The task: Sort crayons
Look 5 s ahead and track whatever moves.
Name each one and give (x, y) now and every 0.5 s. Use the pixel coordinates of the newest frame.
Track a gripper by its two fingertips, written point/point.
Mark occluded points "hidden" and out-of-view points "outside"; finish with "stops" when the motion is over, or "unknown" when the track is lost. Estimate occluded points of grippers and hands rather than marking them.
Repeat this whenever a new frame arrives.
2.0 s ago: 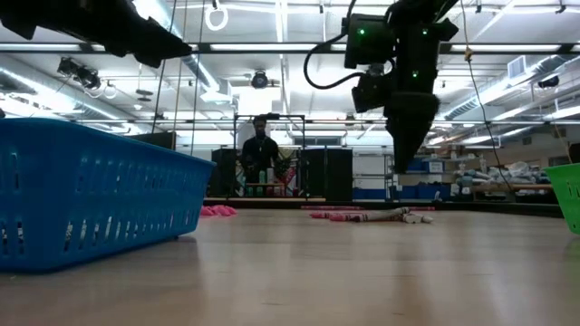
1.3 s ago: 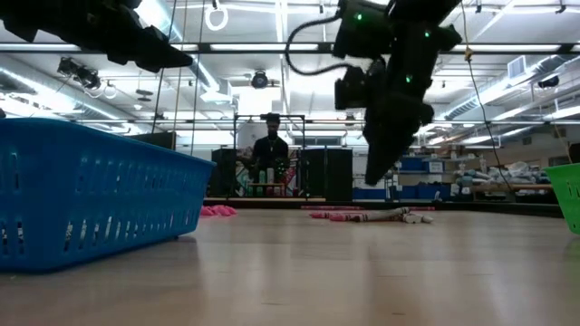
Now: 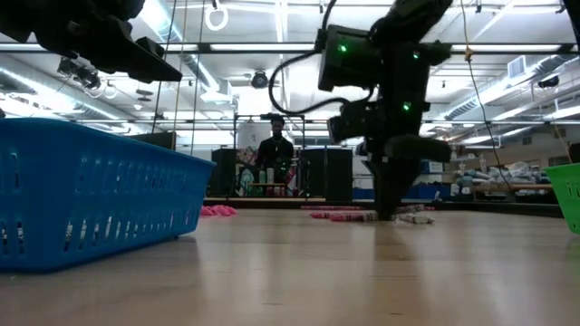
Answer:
white crayon: (398, 212) (349, 175) (266, 120) (228, 72) (212, 25) (218, 9) (228, 6) (272, 25) (316, 43) (471, 64) hidden
robot's left gripper: (180, 77)/(169, 73) (181, 94)/(171, 90) (177, 101)/(167, 96) (176, 99)/(165, 93) (176, 98)/(165, 91) (177, 94)/(167, 87) (180, 78)/(170, 72) (180, 76)/(170, 70) (181, 75)/(170, 68) (180, 78)/(170, 71) (180, 79)/(170, 73)
robot's right gripper: (382, 218)/(381, 217) (338, 178)/(338, 177) (257, 118)/(257, 120) (215, 63)/(216, 66) (197, 13)/(199, 18) outside/(209, 4) outside outside (280, 51)/(282, 57) (467, 75)/(467, 79) outside

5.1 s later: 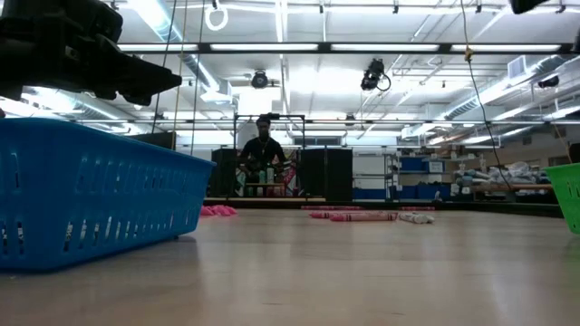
green plastic basket: (569, 197) (575, 159) hidden hidden hidden hidden hidden hidden hidden hidden hidden
robot's left gripper: (180, 79)/(170, 73) (181, 78)/(170, 73) (181, 75)/(171, 69) (181, 75)/(171, 69) (181, 75)/(171, 69) (181, 75)/(171, 69) (181, 75)/(171, 69) (187, 78)/(182, 72) (186, 114)/(184, 107) (185, 122)/(184, 113) (185, 122)/(184, 113)
robot's right gripper: outside outside outside outside outside outside (458, 138)/(460, 139) (425, 165)/(426, 164) (392, 177)/(394, 174) (359, 193)/(358, 190) (390, 208)/(388, 204)

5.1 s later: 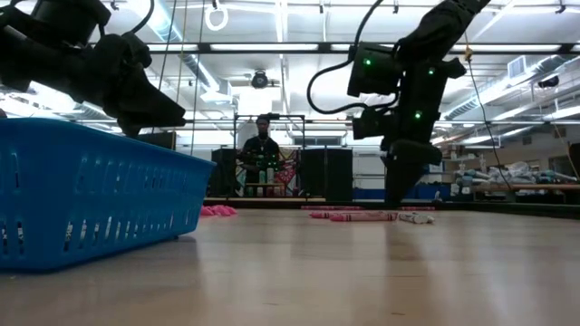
light pink crayon: (359, 214) (359, 214) (356, 213) (354, 213) (347, 204) (326, 160) (308, 107) (300, 65) (313, 22) hidden hidden
robot's left gripper: (185, 122)/(184, 113) (185, 122)/(184, 113) (184, 124)/(182, 116) (186, 119)/(183, 115) (190, 110)/(188, 105) (190, 111)/(187, 106) (191, 105)/(189, 100) (193, 101)/(191, 94) (193, 102)/(191, 93) (190, 110)/(190, 99) (191, 106)/(192, 95)
robot's right gripper: (390, 208)/(388, 204) (368, 202)/(368, 200) (370, 219)/(370, 217) (361, 217)/(361, 216) (353, 211)/(353, 211) (332, 161)/(332, 161) (313, 107)/(314, 108) (300, 67)/(300, 69) (316, 23)/(317, 26) outside outside

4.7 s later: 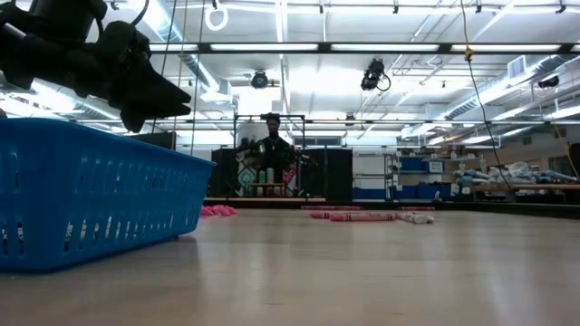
light pink crayon: hidden hidden hidden hidden (258, 42) (232, 27) (226, 26) (227, 32) (116, 78) hidden hidden
robot's left gripper: (190, 110)/(190, 99) (193, 102)/(193, 92) (193, 101)/(193, 91) (167, 58)/(147, 40) (186, 48)/(164, 25) (213, 30)/(195, 5) (235, 15)/outside (231, 17)/(230, 16) (137, 61)/(134, 57) outside outside
robot's right gripper: outside outside outside (368, 63)/(368, 67) (265, 47)/(267, 50) (240, 34)/(242, 37) (234, 28)/(236, 31) (234, 25)/(240, 32) (281, 44)/(288, 52) stops

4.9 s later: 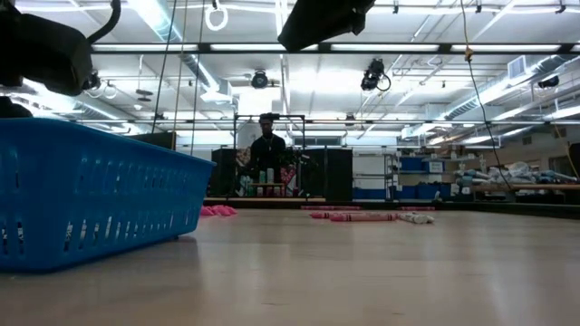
dark pink crayon: (388, 215) (388, 215) (388, 215) (388, 215) (388, 215) (388, 215) (389, 214) (391, 214) (350, 178) (299, 134) (272, 108)
pink crayon: (337, 214) (337, 214) (337, 214) (337, 214) (337, 214) (337, 214) (334, 214) (330, 214) (321, 213) (315, 212) (310, 211)
robot's left gripper: outside outside (127, 109)/(108, 97) (208, 107)/(201, 108) (235, 105)/(230, 109) (235, 112)/(231, 117) (235, 112)/(230, 117) (228, 121)/(224, 125) (237, 122)/(235, 121) (252, 108)/(249, 104) (260, 97)/(259, 92)
robot's right gripper: (282, 43)/(288, 50) (287, 65)/(293, 69) (305, 145)/(309, 144) (347, 189)/(348, 187) (395, 201)/(391, 199) (388, 206)/(383, 204) (391, 219)/(387, 217) (391, 218)/(390, 218) (357, 184)/(356, 184) (288, 130)/(288, 130) (263, 100)/(264, 100)

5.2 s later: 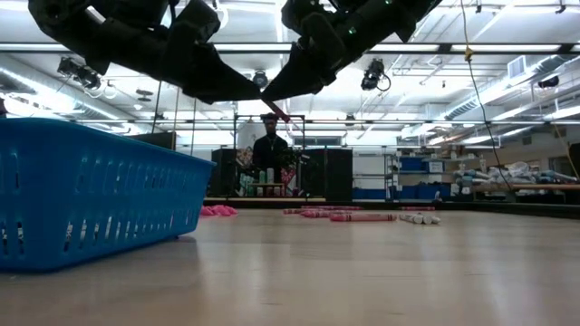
dark pink crayon: (267, 101) (267, 101) (267, 101) (275, 88) (277, 81) (279, 79) hidden hidden hidden hidden hidden
robot's left gripper: (260, 95)/(259, 91) (262, 87)/(262, 85) (262, 87)/(262, 86) (266, 72)/(266, 71) (267, 64)/(267, 63) (266, 66)/(265, 57) (248, 76)/(241, 66) (227, 90)/(216, 79) (216, 82)/(201, 66) (218, 83)/(204, 67) (212, 67)/(194, 50)
robot's right gripper: (262, 97)/(262, 98) (262, 97)/(262, 98) (273, 92)/(274, 96) (278, 99)/(280, 103) (278, 106)/(279, 107) (284, 109)/(284, 110) (329, 108)/(329, 110) (392, 81)/(391, 85) (540, 13)/(532, 24) outside outside

